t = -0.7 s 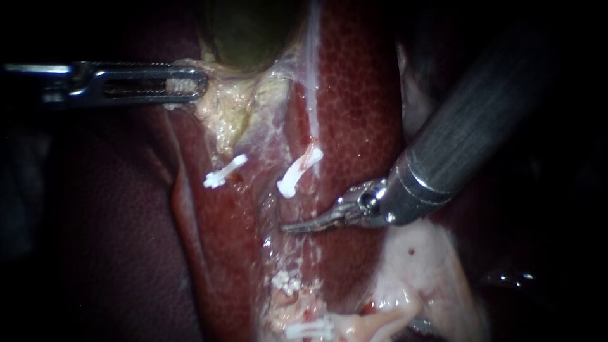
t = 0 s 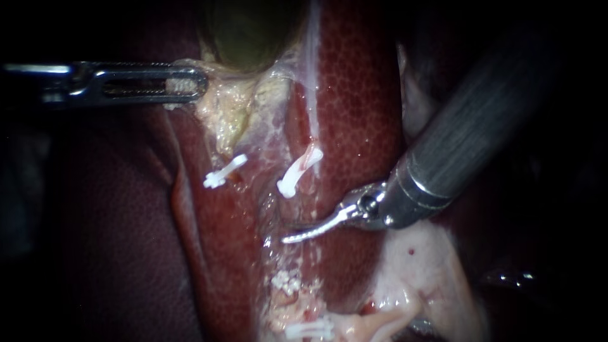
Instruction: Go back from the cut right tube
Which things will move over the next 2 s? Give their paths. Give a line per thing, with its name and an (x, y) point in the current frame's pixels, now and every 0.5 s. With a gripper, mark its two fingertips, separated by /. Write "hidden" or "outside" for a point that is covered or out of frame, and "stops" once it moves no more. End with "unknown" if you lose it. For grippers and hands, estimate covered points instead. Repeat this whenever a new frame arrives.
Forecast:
left gripper (grasping forceps): (207, 84)/(203, 75) (208, 85)/(204, 76) (212, 88)/(208, 79) (217, 91)/(212, 82) (221, 94)/(217, 85)
right gripper (curved scissors): (281, 233)/(283, 240) (282, 225)/(286, 241) (308, 207)/(313, 234) (334, 189)/(341, 227) (360, 171)/(369, 219)

